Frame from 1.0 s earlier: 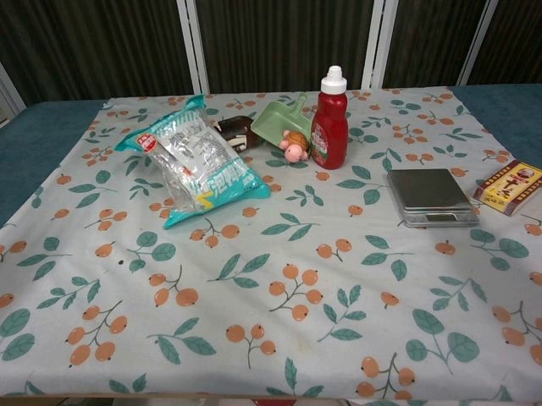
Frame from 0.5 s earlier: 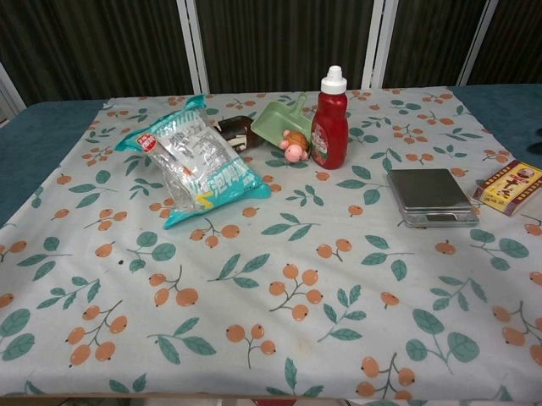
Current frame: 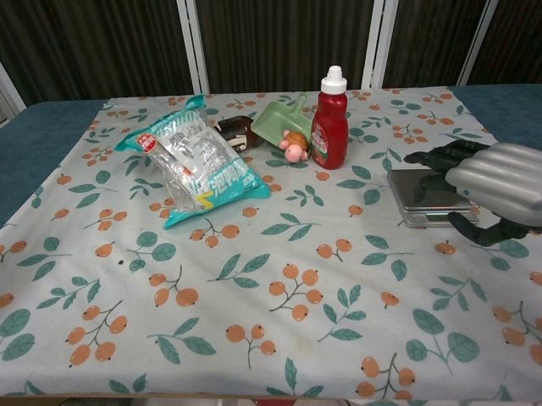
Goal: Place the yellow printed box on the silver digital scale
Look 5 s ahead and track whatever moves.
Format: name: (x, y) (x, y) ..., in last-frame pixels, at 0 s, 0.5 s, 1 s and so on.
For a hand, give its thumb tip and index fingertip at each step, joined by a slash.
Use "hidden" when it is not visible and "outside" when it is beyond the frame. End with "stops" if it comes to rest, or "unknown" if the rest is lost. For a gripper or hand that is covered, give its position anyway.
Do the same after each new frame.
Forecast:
yellow printed box: hidden hidden (511, 187) (511, 187) (511, 187) (511, 187) (508, 187) (503, 181) (489, 157) (440, 171) (424, 183)
five-fingered robot hand: (451, 217)/(418, 199) (445, 222)/(417, 207) (446, 226)/(417, 212) (444, 230)/(413, 216) (446, 232)/(414, 215) (501, 204)/(456, 165) (535, 192)/(492, 154) (518, 195)/(483, 165) (501, 173)/(467, 142) (462, 189)/(422, 149) (467, 211)/(406, 144)

